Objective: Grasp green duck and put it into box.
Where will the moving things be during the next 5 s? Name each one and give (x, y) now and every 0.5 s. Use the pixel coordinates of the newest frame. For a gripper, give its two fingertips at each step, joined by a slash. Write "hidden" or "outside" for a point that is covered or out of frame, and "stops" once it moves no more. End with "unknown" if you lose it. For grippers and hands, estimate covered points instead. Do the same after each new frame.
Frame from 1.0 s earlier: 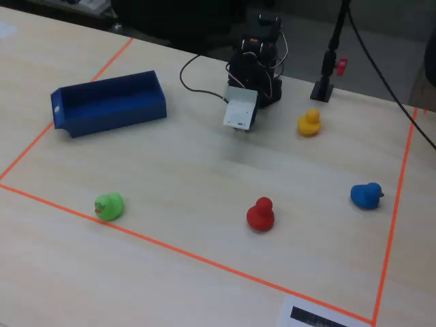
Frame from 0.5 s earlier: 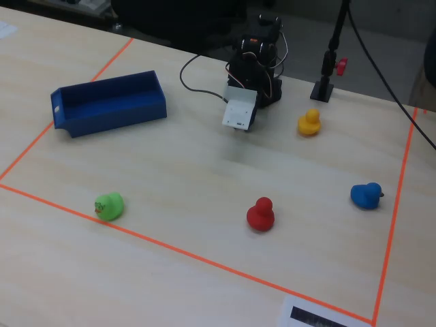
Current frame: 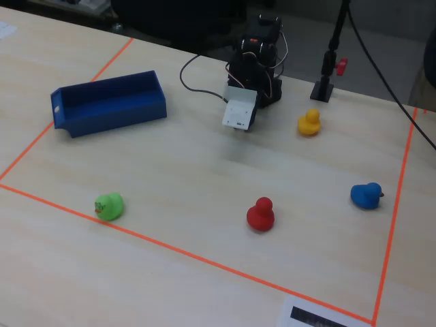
green duck: (109, 206) (109, 206) (109, 206) (109, 206) (109, 206) (109, 206) (109, 206) (109, 206) (108, 206) (100, 176) (84, 100)
gripper: (238, 129)/(243, 130) (238, 129)/(243, 130) (238, 129)/(243, 130) (232, 131)/(232, 131) (161, 121)/(168, 122) (86, 157)/(101, 163) (87, 189)/(109, 209) (97, 204)/(120, 225) (97, 207)/(116, 224) (97, 207)/(102, 210) (79, 120)/(81, 122)

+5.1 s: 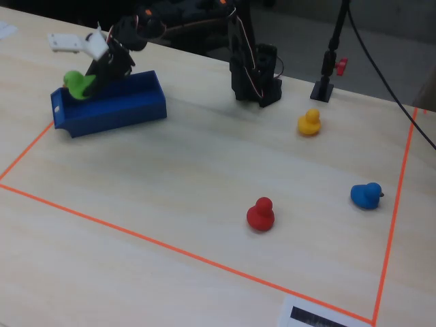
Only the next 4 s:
green duck: (80, 85) (101, 71) (99, 95) (104, 106) stops
gripper: (81, 96)/(82, 98) (104, 75)/(104, 78) (101, 99)/(101, 101) (102, 106)/(103, 115) (83, 61)/(79, 68) (207, 112)/(224, 117) (237, 132)/(250, 134) stops

